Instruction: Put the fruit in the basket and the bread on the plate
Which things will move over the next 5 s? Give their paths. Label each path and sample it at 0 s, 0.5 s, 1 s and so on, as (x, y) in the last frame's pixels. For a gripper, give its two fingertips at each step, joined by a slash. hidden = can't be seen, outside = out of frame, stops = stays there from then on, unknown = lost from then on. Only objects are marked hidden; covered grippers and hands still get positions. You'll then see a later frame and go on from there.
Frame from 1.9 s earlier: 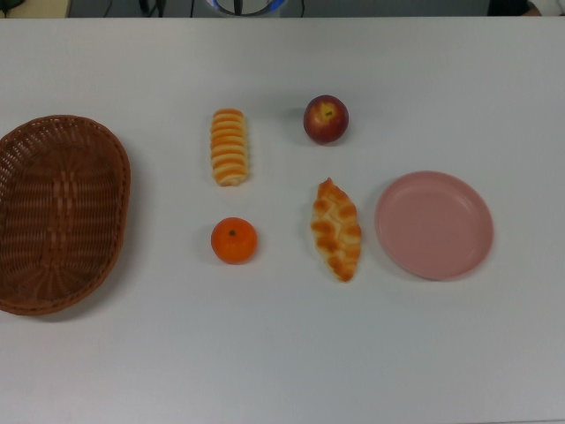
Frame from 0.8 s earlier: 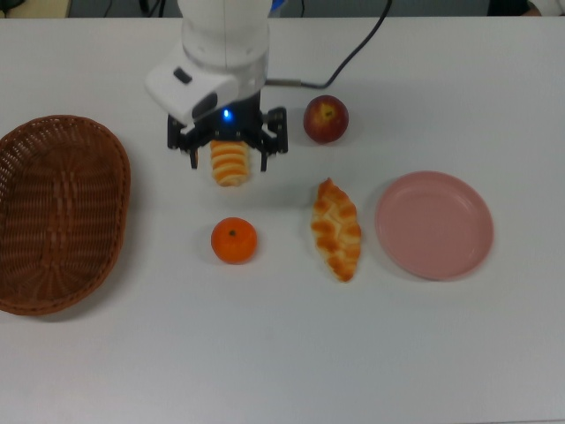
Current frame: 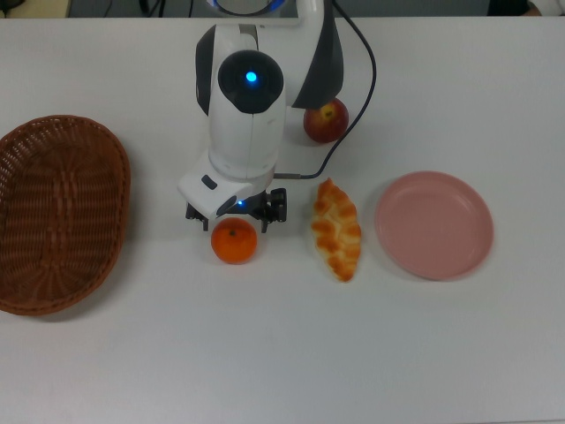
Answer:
orange: (234, 240) (229, 240) (219, 241) (140, 201) (52, 233) (81, 242) (87, 224) (91, 210) (91, 206) stops
gripper: (208, 226)/(262, 228) (207, 230)/(252, 234) (198, 230)/(240, 235) (121, 185)/(168, 198) (37, 217)/(80, 232) (41, 223)/(94, 241) (92, 206)/(148, 221) (153, 147)/(206, 152) (199, 149)/(248, 149) (206, 154)/(254, 151) (202, 155)/(235, 156)

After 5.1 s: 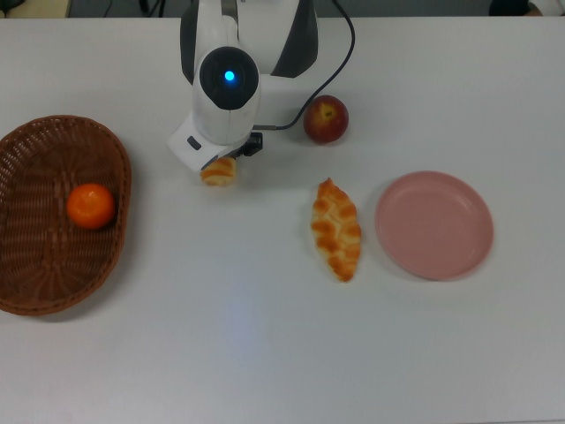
ridged bread roll: (218, 148) (270, 137) (387, 161) (427, 181) (429, 200) (429, 214) stops
gripper: (206, 155)/(233, 156) (264, 152)/(277, 152) (382, 176)/(390, 177) (430, 196)/(438, 196) (410, 205)/(447, 207) (388, 174)/(442, 182) (302, 113)/(357, 115) (241, 106)/(294, 102) (287, 113)/(336, 107) (300, 116)/(347, 112) (306, 115)/(350, 111)

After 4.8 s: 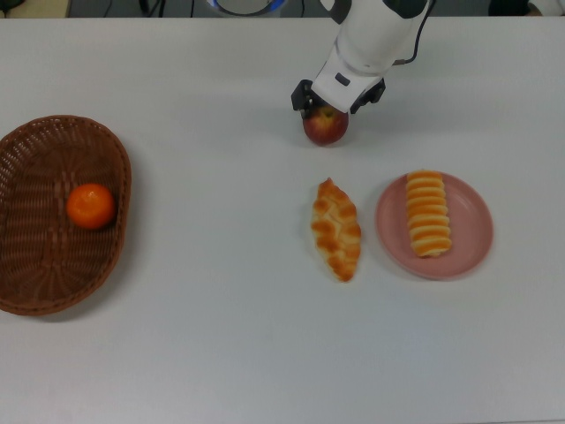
red apple: (326, 122) (325, 124) (238, 140) (136, 184) (63, 219) (47, 230) (51, 239) stops
braided pointed bread: (336, 230) (336, 230) (336, 230) (336, 230) (336, 230) (336, 230) (336, 230) (336, 230) (336, 230) (334, 232) (364, 218)
gripper: (307, 114)/(352, 110) (304, 122)/(344, 119) (245, 138)/(293, 144) (102, 164)/(154, 180) (31, 203)/(78, 223) (30, 220)/(82, 237) (124, 228)/(183, 240) (298, 215)/(353, 218) (312, 213)/(363, 214) (314, 218)/(350, 219) (338, 203)/(352, 203)

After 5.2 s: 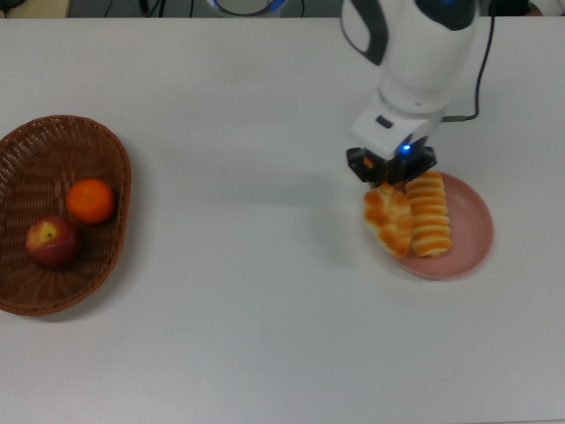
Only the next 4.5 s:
braided pointed bread: (387, 207) (402, 211) (397, 213) stops
gripper: (374, 193)/(383, 192) (385, 195)/(409, 194) (375, 193)/(426, 192) (349, 159)/(410, 165) (187, 41)/(251, 45) (176, 25)/(241, 33) (165, 35)/(230, 46) (158, 30)/(223, 42) (159, 33)/(224, 44) unknown

